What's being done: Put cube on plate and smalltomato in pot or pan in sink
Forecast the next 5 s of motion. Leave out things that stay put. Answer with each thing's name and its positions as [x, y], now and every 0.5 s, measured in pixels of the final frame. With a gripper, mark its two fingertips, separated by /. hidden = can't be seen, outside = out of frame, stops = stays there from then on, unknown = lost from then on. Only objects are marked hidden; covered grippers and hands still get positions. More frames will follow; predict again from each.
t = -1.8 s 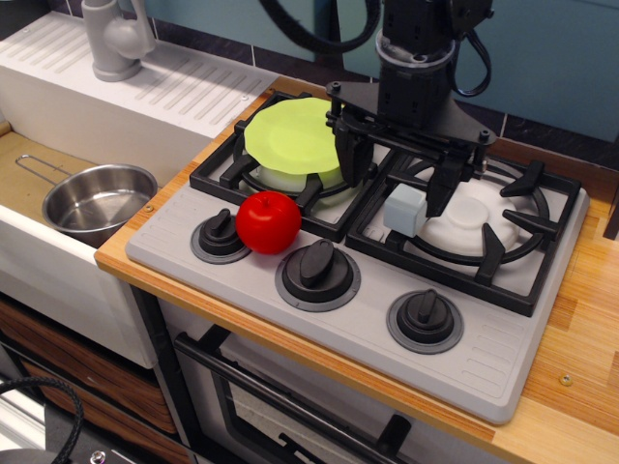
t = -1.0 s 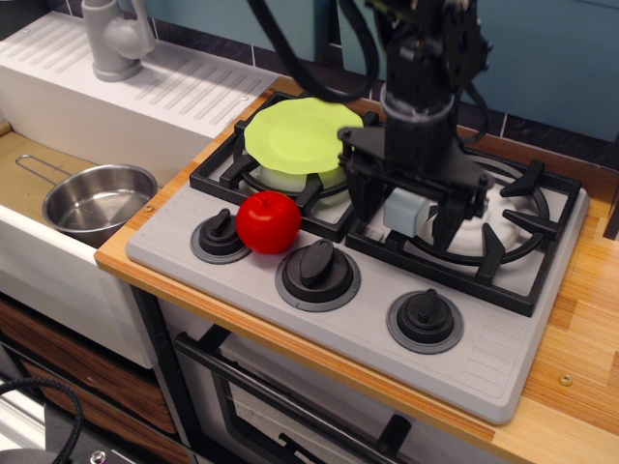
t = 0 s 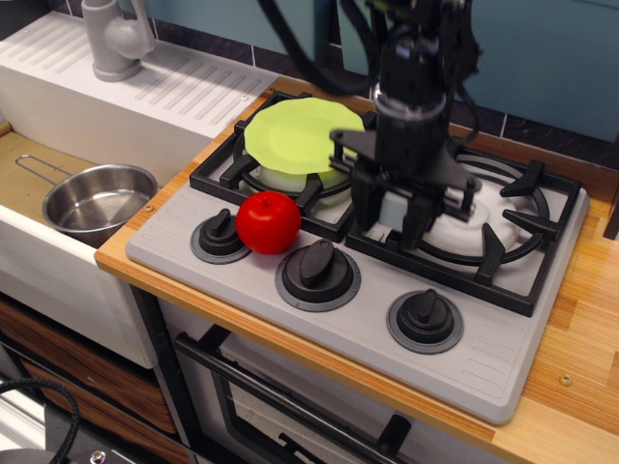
light gray cube: [396, 206] [360, 165] [325, 125] [304, 121] [292, 142] [295, 142] [295, 142] [295, 142] [295, 142] [295, 142] hidden
black robot gripper: [366, 229]/[410, 247] [335, 188]/[374, 204] [304, 146]/[338, 161] [279, 135]/[319, 153] [257, 144]/[309, 168] [263, 135]/[320, 161] [273, 131]/[331, 161] [269, 130]/[330, 163] [257, 133]/[320, 166] [244, 154]/[309, 187] [230, 170]/[294, 203]

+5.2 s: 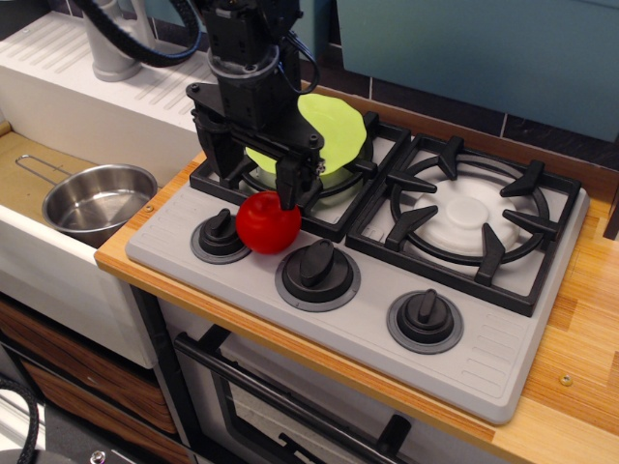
red toy tomato: [268, 222] [267, 220] [261, 209] [258, 203] [254, 201] [244, 188] [220, 138] [153, 120] [130, 135] [110, 143] [93, 140]
black robot gripper: [223, 176]/[288, 209] [227, 179]/[292, 211] [222, 200]/[287, 230] [221, 209]/[282, 236] [218, 207]/[279, 233] [207, 192]/[268, 220] [182, 142]/[245, 172] [121, 125]/[171, 152] [105, 140]/[146, 167] [89, 151]/[120, 176] [74, 150]/[102, 173]

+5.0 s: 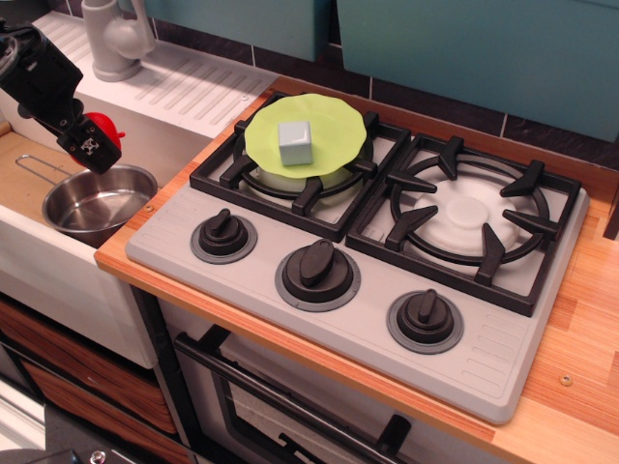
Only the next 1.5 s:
red toy tomato: [93, 140] [89, 157] [91, 172] [93, 186]
black robot gripper: [74, 150]/[102, 173] [68, 160]/[94, 182] [57, 148]/[88, 171] [46, 137]/[81, 161]

